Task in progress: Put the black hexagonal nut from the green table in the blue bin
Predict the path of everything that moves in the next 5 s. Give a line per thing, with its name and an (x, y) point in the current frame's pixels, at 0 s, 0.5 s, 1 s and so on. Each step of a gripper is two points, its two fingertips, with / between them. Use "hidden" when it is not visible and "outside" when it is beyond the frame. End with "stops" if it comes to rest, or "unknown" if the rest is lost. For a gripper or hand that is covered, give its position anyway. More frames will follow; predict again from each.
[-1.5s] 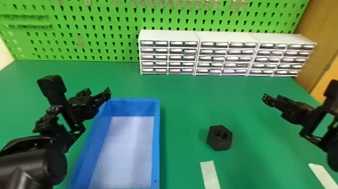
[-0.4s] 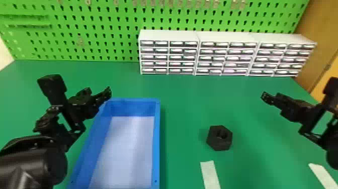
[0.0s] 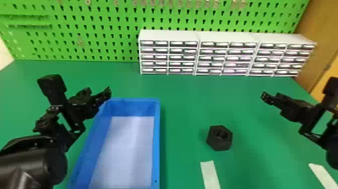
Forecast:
robot's right gripper: (262, 93)/(274, 94) (263, 93)/(275, 94) (273, 88)/(285, 89) (263, 87)/(276, 88) (244, 94)/(257, 94) (240, 106)/(255, 105) (234, 113)/(249, 112) (227, 117)/(242, 116) (224, 123)/(239, 121) (225, 127)/(239, 126) (225, 128)/(239, 126)

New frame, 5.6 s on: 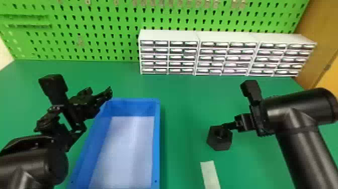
robot's right gripper: (223, 128)/(237, 127) (220, 129)/(234, 128) (220, 131)/(234, 129) (221, 133)/(234, 131) (221, 135)/(234, 133) (221, 136)/(234, 135) (221, 137)/(234, 135) (221, 137)/(233, 135) (223, 137)/(229, 136) (223, 137)/(228, 136) (224, 134)/(229, 133)

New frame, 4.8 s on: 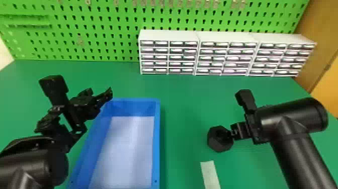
black hexagonal nut: (220, 139) (224, 128) (227, 109) (229, 90) (232, 71) (209, 69) (179, 77) (153, 90) (134, 104) (129, 109) (128, 116)
robot's right gripper: (223, 136)/(228, 136) (228, 127)/(233, 126) (243, 104)/(248, 103) (244, 85)/(250, 85) (237, 68)/(243, 67) (215, 64)/(220, 63) (182, 72)/(188, 70) (156, 85)/(161, 82) (137, 99)/(142, 96) (131, 105)/(136, 101) (130, 107)/(137, 102)

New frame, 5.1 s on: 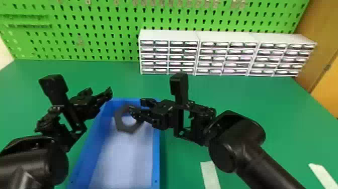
black hexagonal nut: (129, 118) (136, 122) stops
robot's left gripper: (91, 89)/(109, 88) (91, 89)/(110, 88) (91, 89)/(110, 88) (90, 90)/(108, 89) (89, 91)/(107, 90) (89, 91)/(107, 90) (88, 91)/(107, 90) (84, 90)/(103, 89) (82, 88)/(100, 87) stops
robot's right gripper: (129, 108)/(139, 101) (129, 109)/(141, 101) (135, 105)/(147, 98) (163, 95)/(175, 91) (202, 92)/(214, 90) (233, 93)/(246, 93) (255, 95)/(268, 96) (257, 96)/(269, 99) (251, 99)/(262, 101) (248, 101)/(259, 103) (246, 100)/(257, 102)

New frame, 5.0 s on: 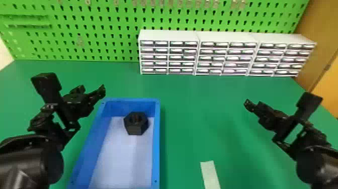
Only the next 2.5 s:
robot's right gripper: (246, 100)/(257, 102) (242, 101)/(253, 103) (235, 102)/(246, 103) (233, 101)/(244, 103) (236, 99)/(246, 101) (236, 99)/(247, 100)

